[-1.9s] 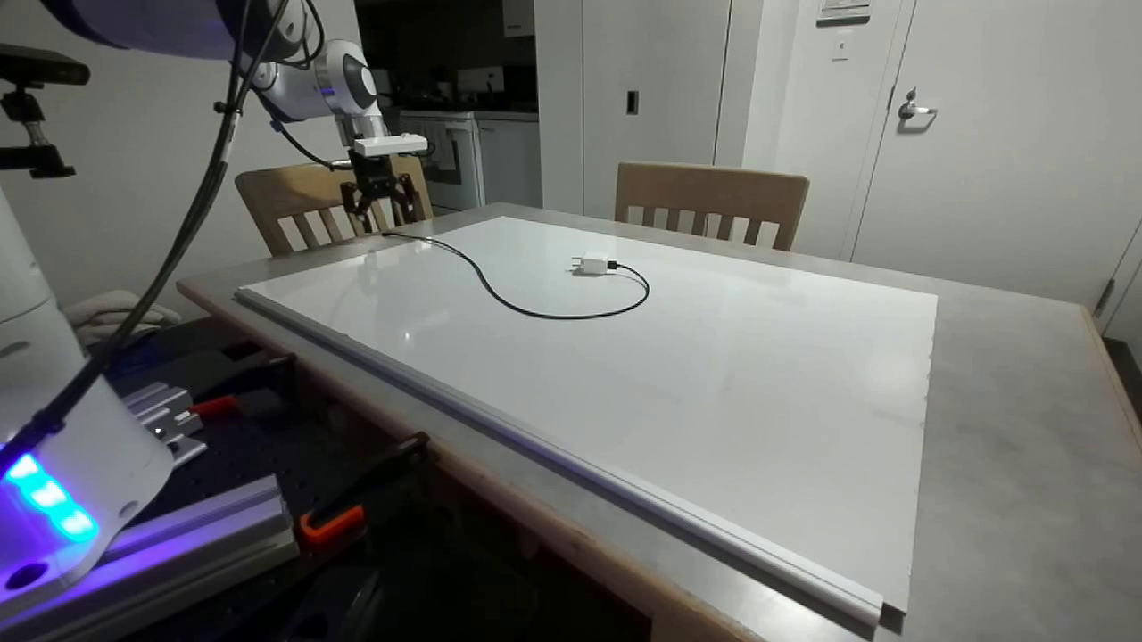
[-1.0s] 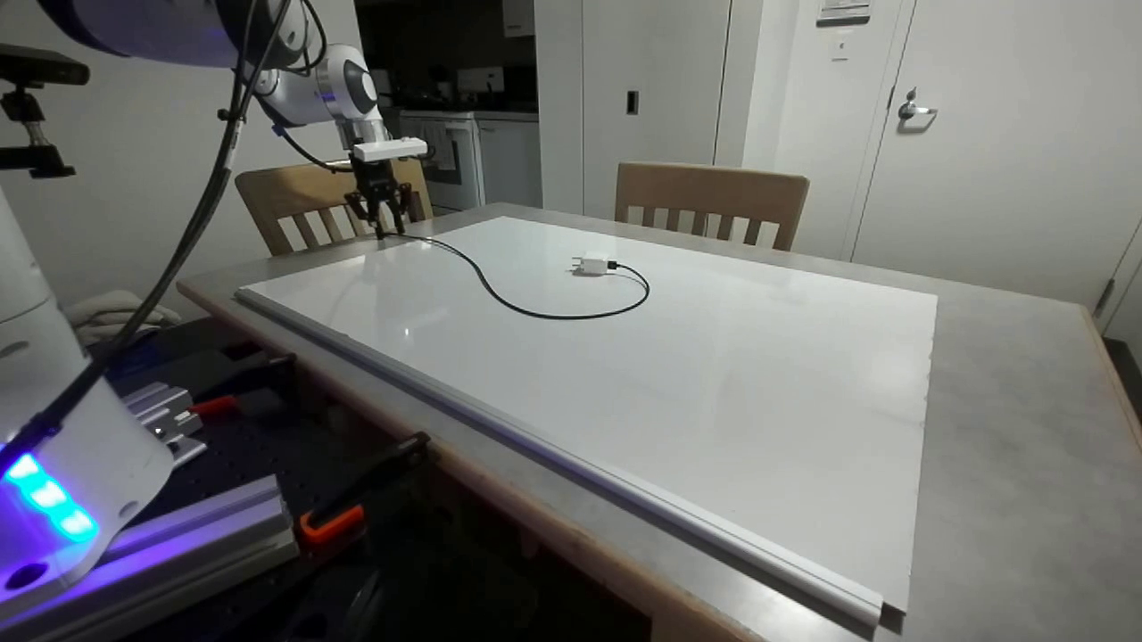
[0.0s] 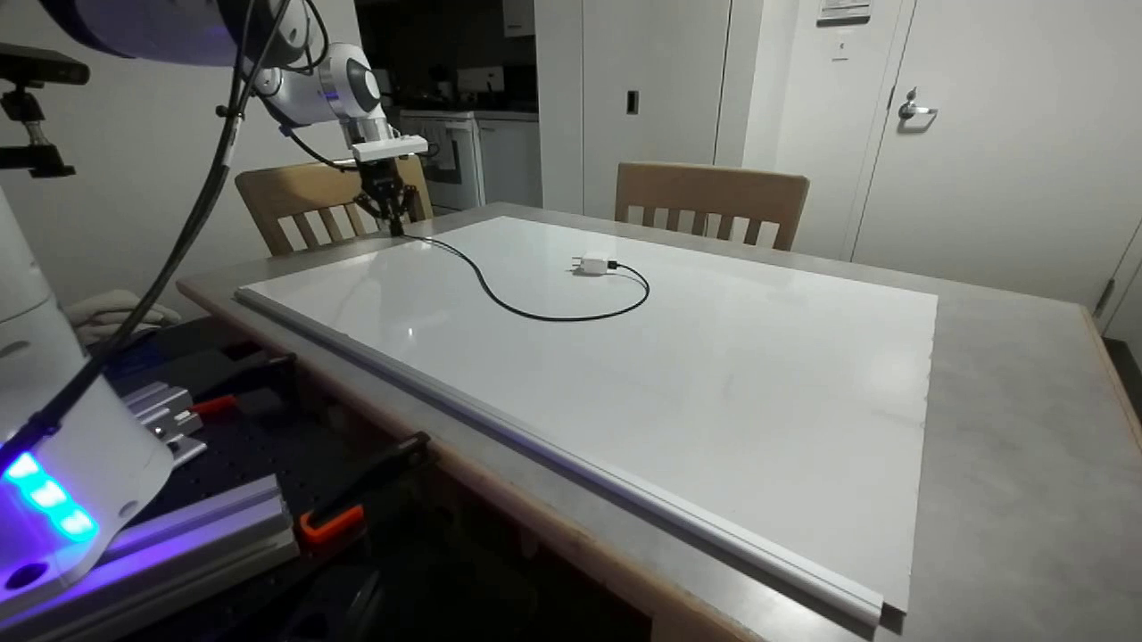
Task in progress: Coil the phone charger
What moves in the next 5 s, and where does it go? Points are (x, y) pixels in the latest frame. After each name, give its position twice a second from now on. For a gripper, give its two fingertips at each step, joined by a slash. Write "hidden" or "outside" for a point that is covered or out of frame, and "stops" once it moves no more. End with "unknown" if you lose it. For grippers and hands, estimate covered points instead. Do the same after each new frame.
gripper: (400, 233)/(397, 234) (421, 231)/(417, 232) (429, 218)/(425, 219) (423, 215)/(419, 216) (425, 216)/(421, 217) (459, 216)/(455, 218) (486, 223)/(483, 224) (503, 227)/(501, 228) (501, 225)/(499, 226) (516, 227)/(514, 228) (544, 238)/(544, 239)

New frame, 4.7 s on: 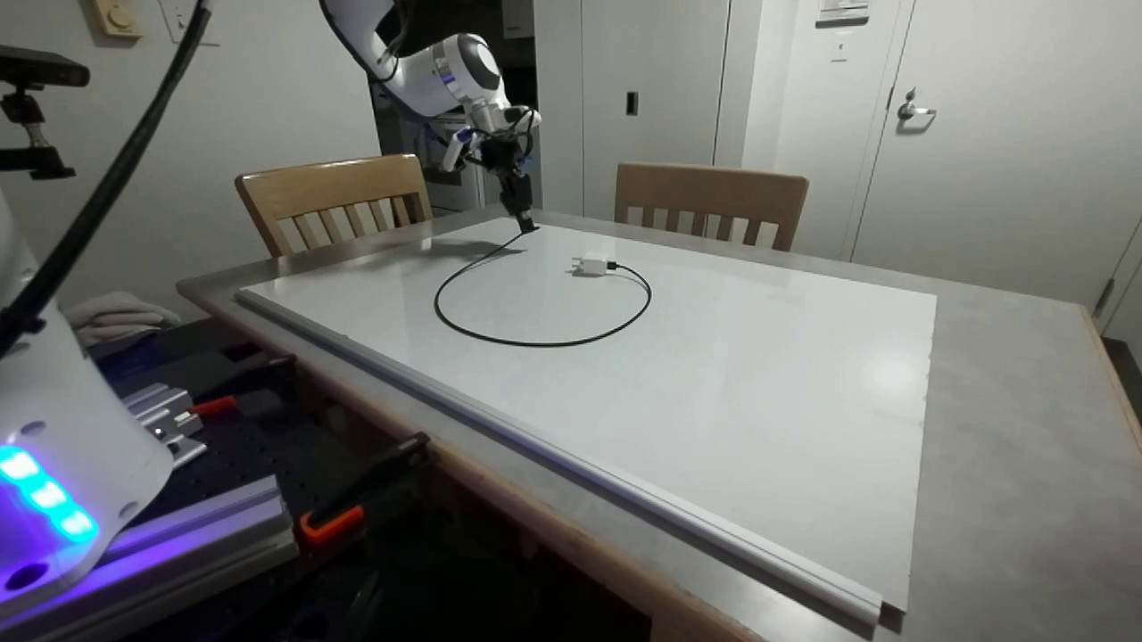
white phone charger with black cable: (548, 289) (550, 290) (552, 292) (554, 292) (556, 293) (561, 294) (568, 293) (575, 292) (578, 291) stops
gripper: (531, 230)/(529, 231) (555, 248)/(555, 248) (561, 254)/(562, 253) (560, 253)/(561, 253) (569, 250)/(570, 250) (610, 250)/(611, 249) (637, 254)/(640, 254) (655, 272)/(659, 271) (656, 282)/(661, 281) (662, 288)/(667, 287) (671, 294)/(677, 293)

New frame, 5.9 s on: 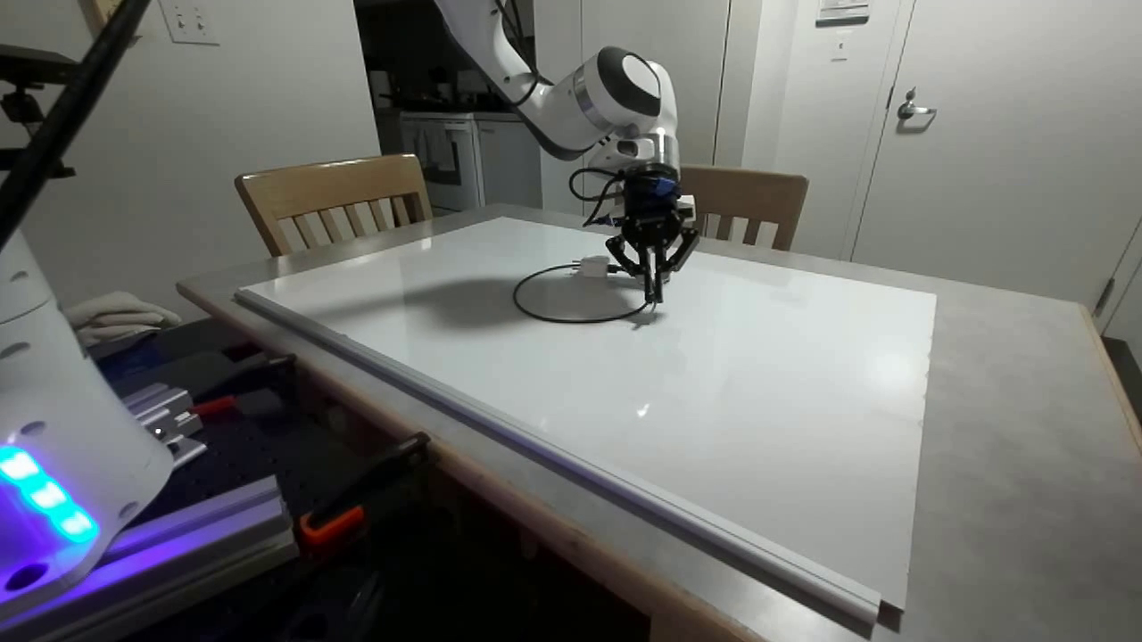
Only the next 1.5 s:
gripper: (654, 301)/(660, 300) (603, 284)/(608, 285) (598, 293)/(603, 293) (587, 294)/(620, 297)

